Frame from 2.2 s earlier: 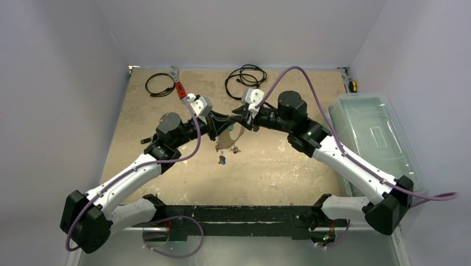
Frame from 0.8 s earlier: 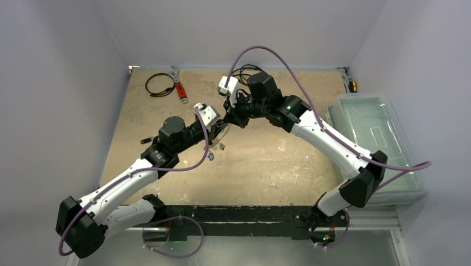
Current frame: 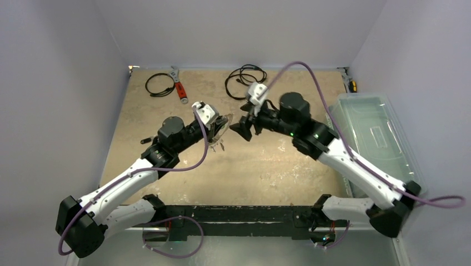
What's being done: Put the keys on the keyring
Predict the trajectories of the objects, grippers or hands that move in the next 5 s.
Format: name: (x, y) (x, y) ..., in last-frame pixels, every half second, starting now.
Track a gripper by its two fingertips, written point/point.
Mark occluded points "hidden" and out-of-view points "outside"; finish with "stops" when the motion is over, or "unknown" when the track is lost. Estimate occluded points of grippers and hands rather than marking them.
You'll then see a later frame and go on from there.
metal keyring plate with keys: (222, 129) (230, 130) stops
robot's left gripper: (226, 118)/(227, 119) (233, 119)/(234, 121) stops
robot's right gripper: (230, 125)/(240, 108) (230, 127)/(237, 110) (231, 124)/(234, 115) (231, 123)/(233, 117) (232, 119)/(234, 114) (229, 119)/(231, 114) (234, 124)/(238, 111) (230, 123)/(233, 115) (231, 120)/(232, 116) (231, 115)/(233, 111) (233, 119)/(240, 105)

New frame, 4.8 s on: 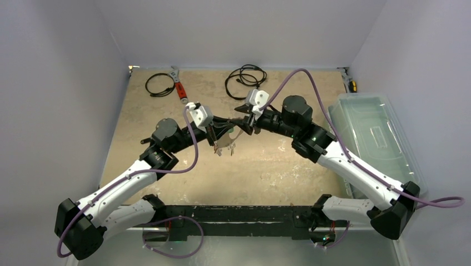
metal keyring plate with keys: (230, 132) (230, 132) (228, 132) (229, 132) (228, 132) (228, 132) (228, 132) (224, 132) (220, 132) stops
robot's left gripper: (234, 121)/(235, 123) (233, 120)/(234, 122) (233, 120)/(234, 122) (233, 120)/(234, 122) (233, 119)/(234, 121) (232, 119)/(234, 121) (232, 120)/(233, 121) (230, 120)/(231, 121) (224, 121)/(226, 122) stops
robot's right gripper: (230, 120)/(234, 109) (238, 114)/(243, 102) (233, 126)/(235, 116) (232, 123)/(234, 115) (231, 121)/(232, 116) (230, 117)/(230, 115) (229, 117)/(230, 115) (227, 118)/(227, 117) stops

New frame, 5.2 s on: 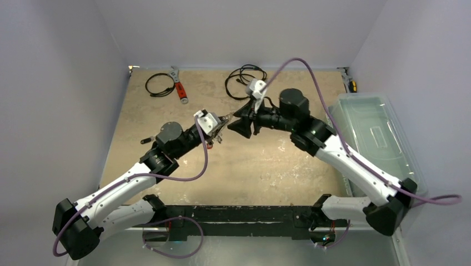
metal keyring plate with keys: (220, 128) (230, 128) (232, 131) (231, 132) (231, 132) (224, 133) (217, 135) (217, 134) (225, 128) (234, 129) (237, 133)
robot's left gripper: (226, 117)/(228, 119) (232, 117)/(233, 119) (234, 121)/(235, 123) (235, 122)/(236, 124) (235, 122)/(235, 124) (229, 122)/(230, 123) (225, 127)/(226, 129) (226, 128)/(226, 130) (229, 117)/(230, 119) (235, 118)/(235, 120) (237, 122)/(237, 124)
robot's right gripper: (228, 125)/(233, 114) (233, 122)/(237, 111) (230, 127)/(232, 117) (230, 122)/(231, 117) (230, 119)/(231, 119) (227, 120)/(227, 120) (227, 128)/(227, 127) (227, 130)/(227, 129) (234, 124)/(240, 114) (237, 125)/(241, 113) (233, 127)/(235, 117)

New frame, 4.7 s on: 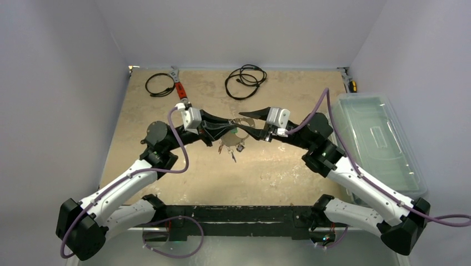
metal keyring plate with keys: (237, 132) (237, 133) (236, 133) (236, 134) (233, 133) (230, 131) (237, 137) (235, 136) (235, 133) (229, 131) (224, 132)
robot's right gripper: (236, 123)/(239, 114) (232, 128)/(235, 118) (233, 123)/(234, 117) (232, 122)/(233, 118) (230, 119)/(230, 118) (227, 114)/(227, 114) (232, 119)/(232, 118) (232, 116)/(232, 116) (232, 113)/(232, 113) (231, 115)/(231, 115) (230, 123)/(230, 123)

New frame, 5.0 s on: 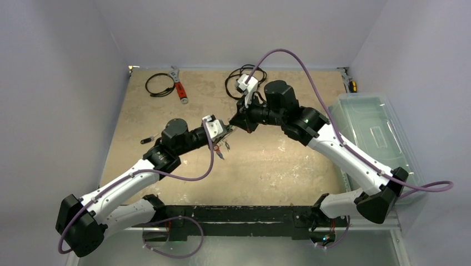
metal keyring plate with keys: (224, 132) (225, 132) (233, 135) (233, 137) (231, 136) (240, 130) (240, 132) (240, 132) (237, 128) (235, 129) (235, 132)
robot's right gripper: (230, 122)/(230, 122) (233, 129)/(233, 129) (234, 132)/(234, 132) (233, 132)/(233, 132) (229, 129)/(234, 121) (242, 127)/(248, 116) (234, 126)/(237, 118) (231, 123)/(231, 121) (229, 115)/(229, 115) stops

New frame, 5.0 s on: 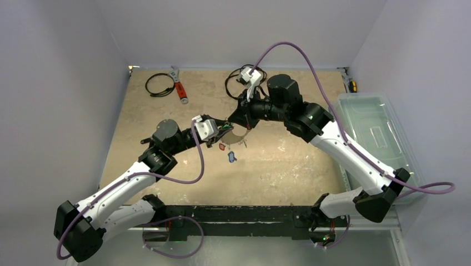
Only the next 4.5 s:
metal keyring plate with keys: (235, 132) (233, 130) (232, 130) (234, 129) (237, 129) (241, 134) (242, 139) (242, 143) (242, 143) (243, 138)
key with green tag: (227, 126) (226, 127) (225, 126) (224, 123) (225, 123) (229, 128) (232, 132) (232, 135) (233, 135) (239, 132)
robot's left gripper: (231, 122)/(233, 127) (231, 124)/(232, 127) (231, 124)/(232, 126) (230, 119)/(231, 121) (229, 117)/(231, 120) (236, 126)/(237, 129) (239, 133)/(239, 135) (239, 135)/(239, 137) (240, 135)/(240, 138) (239, 123)/(240, 148)
robot's right gripper: (229, 117)/(229, 117) (229, 118)/(229, 118) (224, 118)/(230, 111) (239, 123)/(245, 115) (234, 123)/(239, 115) (242, 131)/(248, 108) (242, 139)/(241, 128) (241, 137)/(240, 129) (240, 135)/(240, 130) (241, 127)/(241, 127)

